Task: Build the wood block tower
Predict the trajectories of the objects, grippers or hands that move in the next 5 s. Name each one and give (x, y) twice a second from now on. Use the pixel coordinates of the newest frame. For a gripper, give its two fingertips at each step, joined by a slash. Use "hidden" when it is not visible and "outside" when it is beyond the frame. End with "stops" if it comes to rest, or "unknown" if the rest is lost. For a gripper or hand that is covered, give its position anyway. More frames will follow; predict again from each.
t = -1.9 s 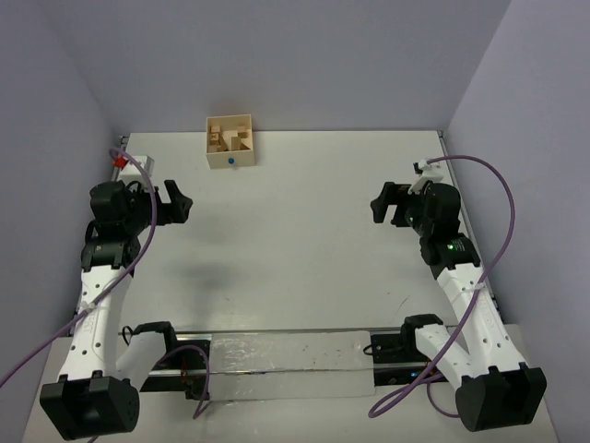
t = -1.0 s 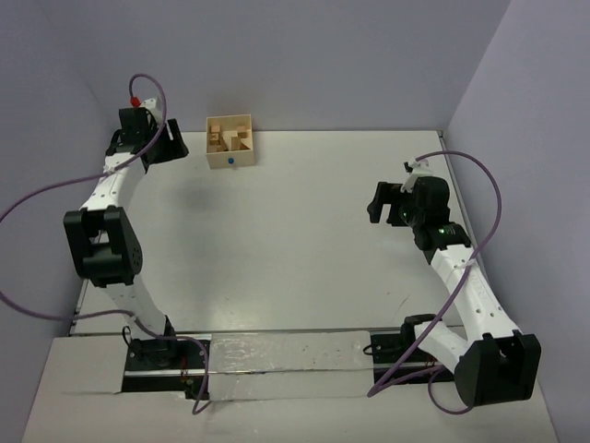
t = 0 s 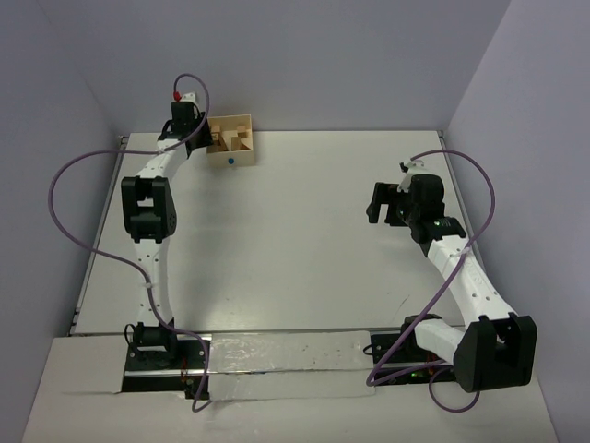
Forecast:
cream box with blue knob: (230, 141) (228, 141) (222, 155) (238, 171) (237, 184) (237, 197) (255, 218) (261, 224) (259, 221) (256, 216) (255, 203)
light wooden cube: (216, 130) (215, 129) (210, 140) hidden hidden hidden hidden hidden hidden hidden (278, 227)
light wooden cube: (242, 132) (241, 132) (236, 145) (246, 168) hidden hidden hidden (307, 234) stops
long wooden block: (221, 145) (220, 145) (214, 157) (227, 174) hidden hidden hidden hidden hidden hidden (276, 243)
long wooden block: (235, 144) (234, 144) (228, 157) (236, 173) hidden hidden hidden hidden hidden hidden (290, 250)
wooden cube with dark marking: (215, 138) (214, 138) (208, 149) hidden hidden hidden (258, 242) (262, 264) stops
tan wooden cube: (213, 150) (211, 149) (206, 160) hidden hidden hidden (254, 254) (253, 272) stops
long wooden block: (243, 147) (242, 147) (237, 161) (243, 184) hidden hidden hidden (300, 293) stops
robot's left gripper: (200, 141)/(211, 139) (206, 141)/(208, 141) (201, 151)/(201, 151) (208, 148)/(208, 148) (215, 173)/(215, 173) (238, 185)/(238, 185) (267, 210)/(267, 210) (275, 216)/(275, 216) (259, 190)/(259, 190) (237, 164)/(237, 164) (211, 166)/(211, 166)

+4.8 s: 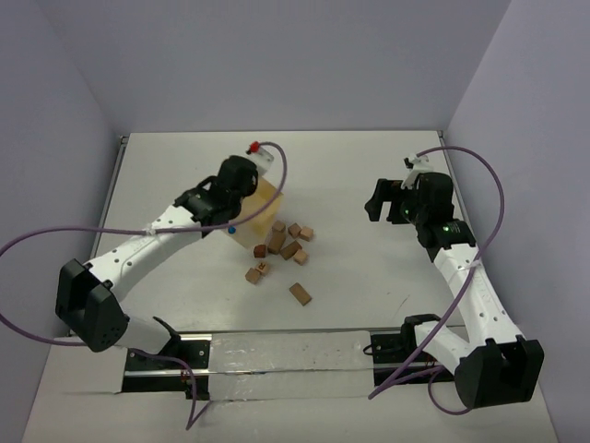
cream box with blue knob: (254, 213) (257, 182) (260, 151) (262, 147) (265, 143) stops
robot's left gripper: (225, 185)/(225, 185) (228, 150)/(228, 150) (239, 145)/(239, 145) (241, 145)/(241, 145) (244, 141)/(244, 141) (240, 138)/(253, 137) (228, 102)/(253, 100) (221, 164)/(243, 173) (216, 196)/(238, 206) stops
robot's right gripper: (367, 205)/(396, 205) (364, 206)/(393, 206) (362, 203)/(390, 203) (359, 199)/(386, 201) (357, 202)/(385, 204) (357, 199)/(384, 201) (356, 189)/(384, 189) (326, 213)/(353, 200) (299, 226)/(322, 212) (290, 227)/(309, 214) (289, 232)/(305, 219)

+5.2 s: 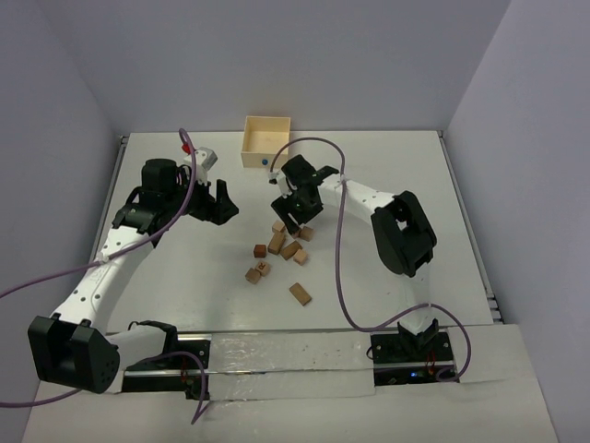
robot's right gripper: (290, 233)/(305, 221) (292, 234)/(304, 224) (295, 234)/(303, 225) (300, 239)/(307, 231) (299, 243)/(311, 229) (301, 237)/(308, 230) (299, 235)/(306, 228) (298, 236)/(306, 228) (294, 234)/(303, 226) (295, 237)/(302, 230) (293, 238)/(301, 232)

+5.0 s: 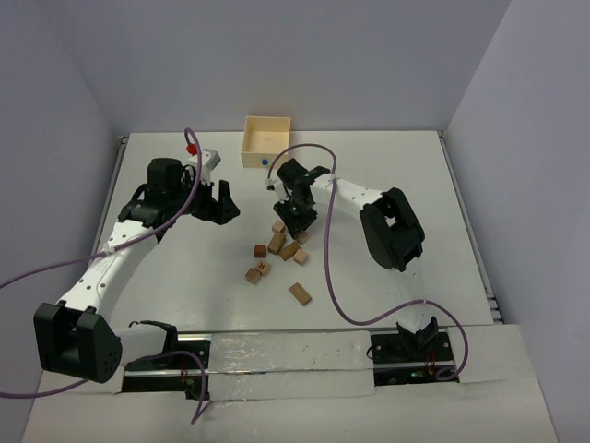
robot's left gripper: (218, 203)/(239, 211) (217, 203)/(239, 211) (218, 204)/(239, 211) (218, 202)/(240, 210) (219, 204)/(240, 210) (219, 204)/(240, 211) (219, 204)/(240, 210) (219, 204)/(241, 211) (244, 217)/(258, 229) (275, 249)/(285, 262) (280, 247)/(288, 259)
robot's right gripper: (293, 238)/(301, 232) (301, 236)/(311, 233) (301, 236)/(312, 234) (294, 232)/(305, 231) (286, 235)/(297, 235) (286, 236)/(296, 236) (276, 238)/(302, 238) (271, 240)/(301, 236) (294, 229)/(322, 220) (336, 199)/(365, 201) (334, 199)/(363, 201)

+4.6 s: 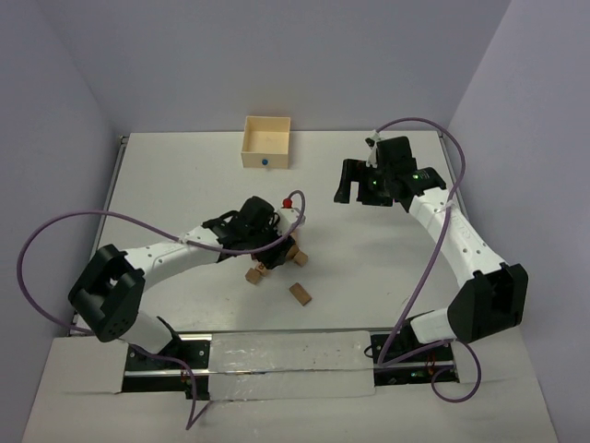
long wooden block: (289, 253) hidden hidden hidden (296, 262) (283, 214) (267, 193) (251, 174) (248, 174) (249, 176) (253, 179)
light wooden cube: (301, 258) (301, 258) (301, 258) (302, 261) (308, 277) stops
robot's left gripper: (275, 249)/(284, 262) (281, 247)/(288, 259) (282, 249)/(289, 261) (283, 252)/(288, 260) (290, 264)/(294, 272) (278, 220)/(281, 222) (270, 208)/(267, 203) (252, 182)/(247, 176) (245, 180)/(239, 177) (249, 184)/(243, 181) (253, 187)/(246, 184)
robot's right gripper: (336, 199)/(364, 201) (334, 199)/(363, 202) (333, 200)/(361, 202) (333, 200)/(361, 202) (333, 199)/(360, 199) (332, 191)/(358, 182) (315, 196)/(332, 172) (282, 198)/(295, 158) (268, 205)/(279, 161) (257, 204)/(268, 159) (250, 202)/(261, 158)

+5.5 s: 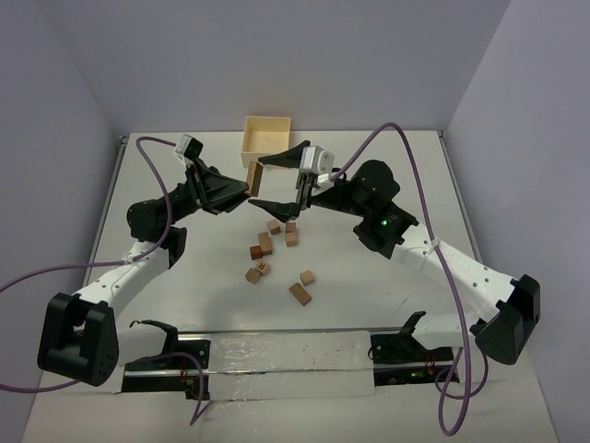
long wooden block: (254, 179) (254, 179) (254, 181) (266, 183) (283, 188) (294, 200) hidden hidden hidden hidden hidden
robot's left gripper: (254, 187)/(248, 184) (255, 188)/(249, 184) (260, 193)/(246, 184) (258, 201)/(241, 187) (221, 190)/(217, 181) (193, 190)/(211, 187) (191, 195)/(209, 194) stops
robot's right gripper: (248, 198)/(258, 158) (248, 193)/(257, 162) (249, 194)/(257, 164) (253, 199)/(261, 169) (283, 198)/(289, 170) (294, 208)/(293, 186) (292, 222)/(290, 204) (287, 229)/(286, 211) (291, 237)/(291, 220) stops

